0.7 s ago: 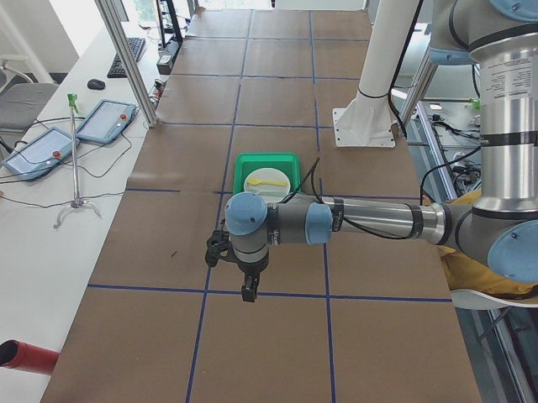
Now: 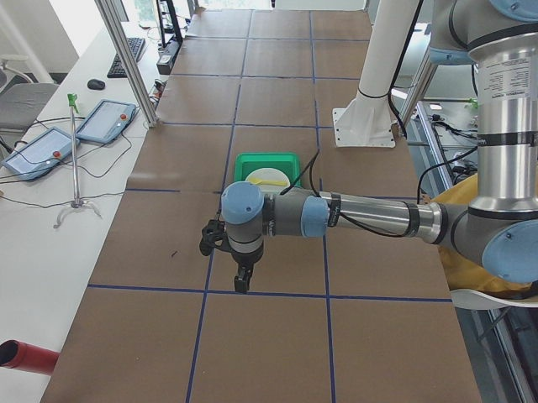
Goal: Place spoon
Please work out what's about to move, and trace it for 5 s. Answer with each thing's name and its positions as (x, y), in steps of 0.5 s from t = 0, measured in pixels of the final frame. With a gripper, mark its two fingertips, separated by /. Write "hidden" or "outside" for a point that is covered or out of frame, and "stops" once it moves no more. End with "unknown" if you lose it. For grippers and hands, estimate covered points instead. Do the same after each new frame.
yellow plastic spoon: (266, 181) (266, 181) (266, 181) (266, 181) (266, 181) (266, 181) (266, 181) (265, 181) (263, 177) (262, 173) (264, 170)
black robot gripper: (240, 293)/(243, 289) (247, 255)/(249, 252) (253, 218)/(254, 215) (259, 185)/(260, 183) (264, 185)/(264, 182) (267, 185)/(267, 183) (267, 187)/(267, 183) (267, 186)/(267, 183) (265, 181)/(265, 179) (265, 176)/(265, 175) (266, 173)/(266, 171)

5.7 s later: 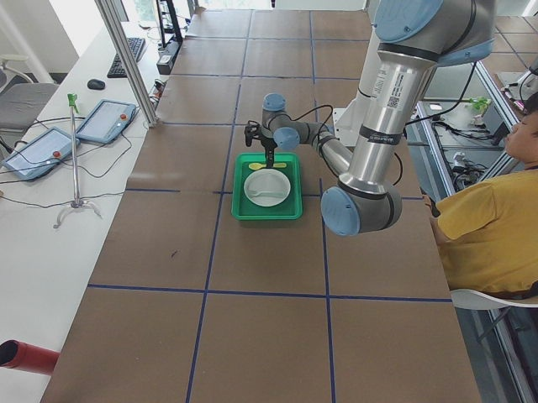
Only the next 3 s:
black robot gripper: (269, 168)/(269, 165) (247, 189)/(248, 186) (232, 225)/(235, 221) (235, 288)/(239, 283) (240, 297)/(243, 292) (245, 307)/(248, 302) (249, 314)/(251, 309)

